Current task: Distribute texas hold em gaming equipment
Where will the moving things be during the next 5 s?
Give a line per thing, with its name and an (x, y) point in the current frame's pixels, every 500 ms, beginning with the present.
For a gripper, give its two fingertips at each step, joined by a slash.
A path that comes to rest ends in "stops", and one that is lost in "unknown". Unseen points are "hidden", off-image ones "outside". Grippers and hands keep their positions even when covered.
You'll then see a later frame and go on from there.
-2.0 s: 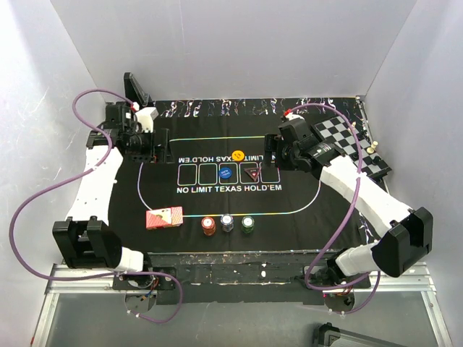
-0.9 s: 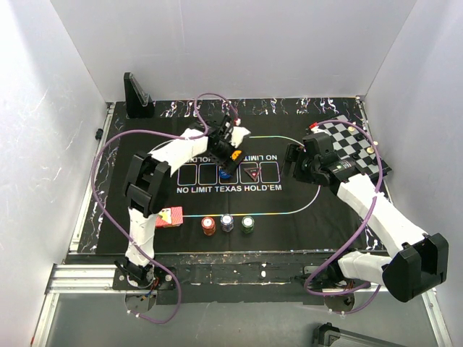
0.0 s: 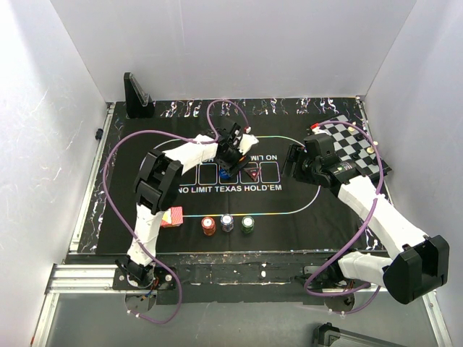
blue round small blind button: (225, 173) (225, 173) hidden (224, 173) (220, 174) (219, 173) hidden (203, 172) stops
robot's left gripper: (228, 167)/(236, 176) (229, 169)/(234, 176) (215, 175)/(219, 181) (209, 168)/(220, 183) (224, 169)/(229, 177) (225, 172)/(228, 176) (214, 172)/(217, 176) (201, 173)/(204, 177) (204, 156)/(213, 167) (211, 166)/(217, 173) (207, 169)/(211, 174)

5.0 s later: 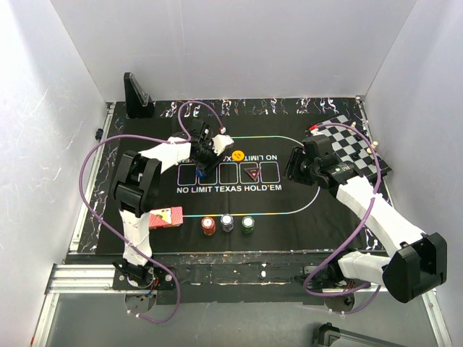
blue round small blind button: (202, 172) (187, 177) (171, 182) (161, 183) stops
yellow round big blind button: (238, 155) (238, 155) (238, 155) (238, 155) (238, 155) hidden hidden hidden (239, 141) stops
robot's left gripper: (207, 168)/(211, 174) (198, 172)/(202, 178) (179, 179)/(183, 184) (160, 175)/(169, 187) (165, 150)/(181, 161) (163, 148)/(181, 158) (162, 149)/(180, 158) (161, 150)/(179, 161) (160, 151)/(177, 161) (157, 153)/(175, 164) (154, 155)/(173, 166)
robot's right gripper: (283, 173)/(294, 176) (283, 173)/(294, 176) (283, 173)/(293, 176) (267, 162)/(280, 165) (229, 158)/(242, 158) (230, 162)/(241, 161) (234, 159)/(244, 159) (238, 147)/(243, 148) (242, 144)/(252, 146) (237, 161)/(251, 159) (247, 170)/(257, 168)

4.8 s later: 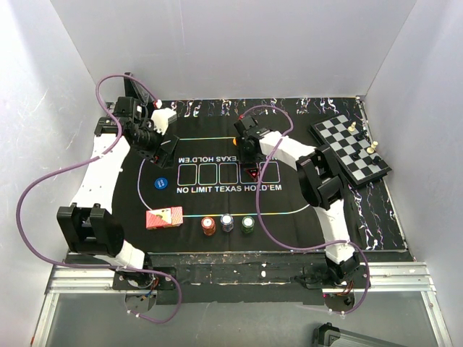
red and black triangular marker: (252, 173) (258, 179) (261, 185) (265, 190) (275, 197) (284, 203) (286, 205) hidden hidden hidden hidden
robot's left gripper: (155, 155)/(174, 166) (153, 155)/(172, 167) (152, 157)/(171, 169) (152, 159)/(171, 171) (151, 159)/(170, 171) (150, 160)/(169, 172) (152, 167)/(173, 174) (135, 170)/(158, 171) (133, 170)/(157, 171) stops
robot's right gripper: (243, 164)/(253, 163) (249, 173)/(259, 171) (260, 181)/(273, 179) (249, 187)/(264, 183) (259, 190)/(268, 188) (278, 197)/(289, 195) (224, 184)/(244, 174) (203, 230)/(217, 211) (202, 231)/(214, 214) (202, 230)/(212, 216) (204, 229)/(211, 220)

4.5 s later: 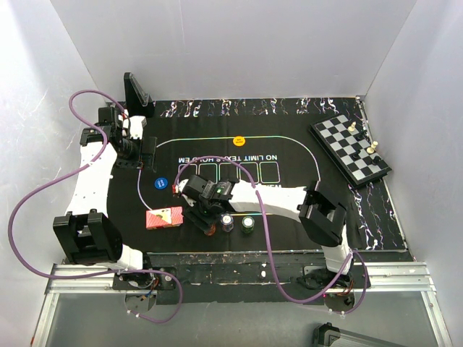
small stack of red poker chips: (208, 223) hidden hidden hidden hidden hidden hidden (179, 188) stops
robot's left gripper: (132, 170)/(156, 171) (131, 169)/(155, 170) (129, 166)/(154, 168) (124, 167)/(146, 165) (130, 169)/(151, 167) (129, 169)/(149, 167) (121, 168)/(143, 165) (117, 171)/(140, 168) (117, 178)/(141, 175) stops
robot's right gripper: (202, 231)/(212, 217) (204, 229)/(211, 220) (199, 223)/(206, 213) (177, 186)/(186, 178) (176, 191)/(184, 184) (171, 192)/(180, 184) (169, 192)/(184, 180) (192, 191)/(208, 176) (201, 230)/(215, 212) (200, 231)/(211, 215) (201, 231)/(211, 217)

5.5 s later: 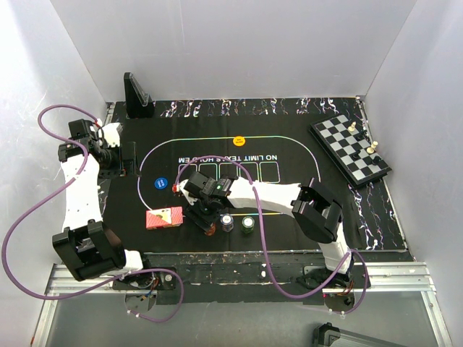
small stack of red poker chips: (208, 225) (208, 225) (208, 224) (225, 178) (244, 149) (251, 150) (251, 150) hidden (251, 150) stops
robot's left gripper: (117, 177)/(141, 175) (117, 177)/(141, 175) (116, 177)/(140, 175) (116, 176)/(140, 175) (122, 171)/(144, 171) (125, 171)/(146, 171) (125, 171)/(147, 172) (121, 172)/(144, 171) stops
robot's right gripper: (202, 232)/(211, 219) (203, 231)/(210, 222) (205, 227)/(212, 219) (212, 175)/(221, 169) (242, 150)/(251, 148) (246, 149)/(255, 148) (243, 148)/(261, 145) (204, 170)/(224, 159) (201, 224)/(216, 208) (199, 234)/(214, 218) (201, 236)/(214, 221)

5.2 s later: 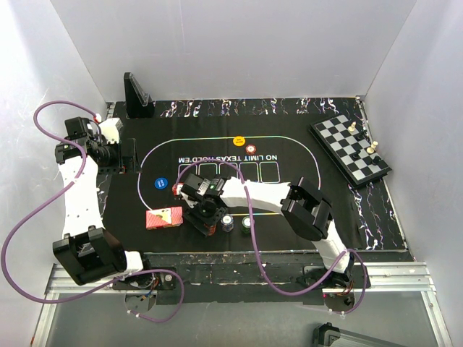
small stack of red poker chips: (210, 225) (210, 225) (210, 224) (215, 203) (258, 205) (270, 202) stops
robot's right gripper: (203, 237)/(214, 223) (207, 235)/(214, 226) (205, 232)/(212, 224) (209, 207)/(217, 200) (258, 203)/(269, 200) (264, 204)/(275, 202) (261, 204)/(279, 200) (239, 172)/(257, 168) (241, 178)/(257, 174) stops

